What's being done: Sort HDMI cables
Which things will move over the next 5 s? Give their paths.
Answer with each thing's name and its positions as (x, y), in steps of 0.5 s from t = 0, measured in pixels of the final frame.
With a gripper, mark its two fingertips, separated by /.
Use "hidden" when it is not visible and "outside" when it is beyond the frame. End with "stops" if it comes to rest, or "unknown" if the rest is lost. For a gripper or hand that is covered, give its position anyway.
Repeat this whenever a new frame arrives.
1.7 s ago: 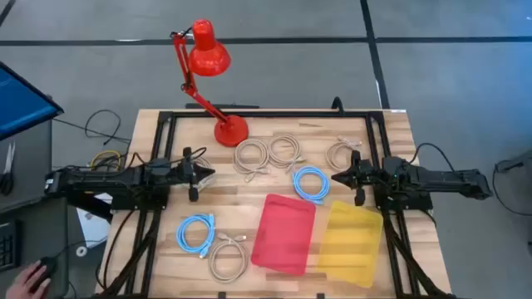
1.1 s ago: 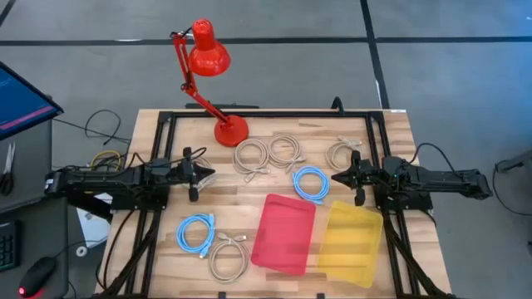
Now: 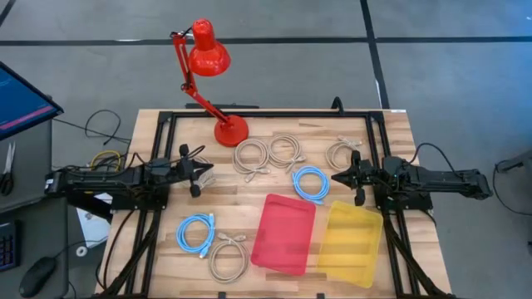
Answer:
robot's left gripper: (214, 165)/(214, 166) (214, 165)/(214, 165) (214, 161)/(214, 162) (215, 155)/(215, 155) (221, 146)/(221, 146) (220, 166)/(220, 166) (216, 175)/(216, 175) stops
robot's right gripper: (331, 177)/(331, 177) (331, 177)/(331, 177) (331, 172)/(331, 172) (339, 157)/(339, 157) (355, 154)/(355, 154) (348, 152)/(348, 152) (348, 155)/(348, 155) (340, 162)/(342, 160) (336, 169)/(345, 162) (337, 169)/(342, 163) (337, 175)/(341, 170)

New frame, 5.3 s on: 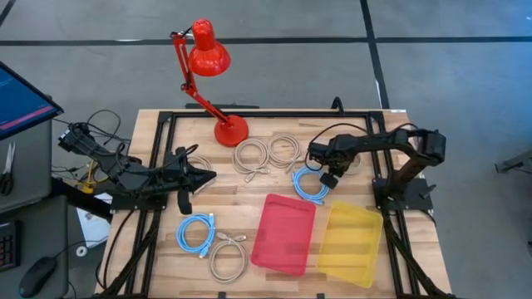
beige coiled cable: (344, 157) (343, 149) (349, 139) (343, 139) (323, 164) (303, 189) (291, 208) (288, 224) (282, 227) (276, 233) (278, 238)
robot's right gripper: (338, 171)/(339, 170) (336, 160)/(337, 160) (345, 147)/(345, 146) (336, 150)/(336, 149) (319, 182)/(320, 181) (307, 206)/(307, 204) (293, 223)/(293, 222) (292, 239)/(292, 238) (282, 242)/(283, 241) (275, 247)/(277, 243) (281, 244)/(282, 238)

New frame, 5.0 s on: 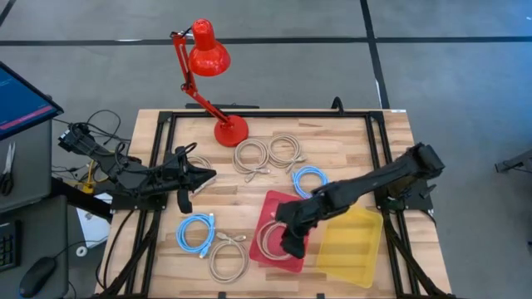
robot's right gripper: (281, 244)/(282, 238) (308, 194)/(311, 190) (321, 172)/(324, 169) (329, 169)/(331, 167) (330, 175)/(332, 173) (329, 172)/(333, 167) (319, 164)/(328, 157) (322, 176)/(329, 171) (320, 179)/(326, 174) (320, 178)/(324, 176) (321, 181)/(324, 179)

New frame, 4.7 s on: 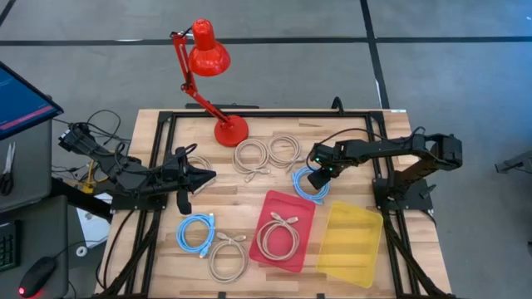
blue coiled cable: (311, 184) (314, 178) (318, 172) (333, 174) (348, 201) (351, 232) (347, 248) stops
robot's right gripper: (320, 178)/(324, 176) (318, 182)/(318, 182) (323, 163)/(324, 163) (347, 161)/(347, 161) (362, 190)/(362, 190) (368, 221)/(369, 221) (364, 238)/(365, 238) (360, 241)/(361, 240) (355, 243)/(361, 238) (332, 218)/(334, 213) (308, 191)/(310, 186)

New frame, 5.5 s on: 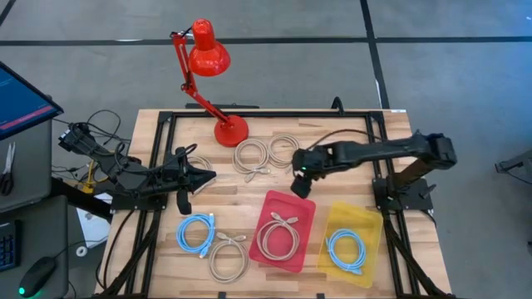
beige coiled cable: (286, 152) (286, 152) (286, 152) (287, 153) (289, 154) (291, 147) (298, 160) (293, 192) (285, 208) (279, 217) (280, 219)
robot's right gripper: (296, 180)/(301, 171) (283, 174)/(287, 165) (283, 168)/(288, 158) (283, 170)/(286, 163) (283, 168)/(283, 167) (283, 160)/(283, 158) (292, 173)/(292, 171) (288, 209)/(289, 207) (276, 228)/(277, 227) (272, 233)/(272, 232) (273, 235)/(273, 233)

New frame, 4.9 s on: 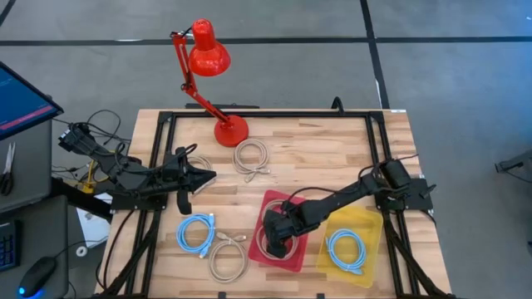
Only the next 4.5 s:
robot's left gripper: (216, 173)/(216, 174) (216, 173)/(216, 174) (216, 173)/(216, 174) (215, 157)/(215, 157) (199, 148)/(199, 148) (197, 148)/(197, 148) stops
robot's right gripper: (273, 234)/(273, 233) (271, 240)/(274, 230) (272, 203)/(274, 196) (294, 174)/(295, 171) (301, 169)/(302, 167) (307, 159)/(307, 159) (321, 179)/(321, 179) (343, 178)/(343, 178) (348, 174)/(348, 174) (345, 170)/(345, 170)

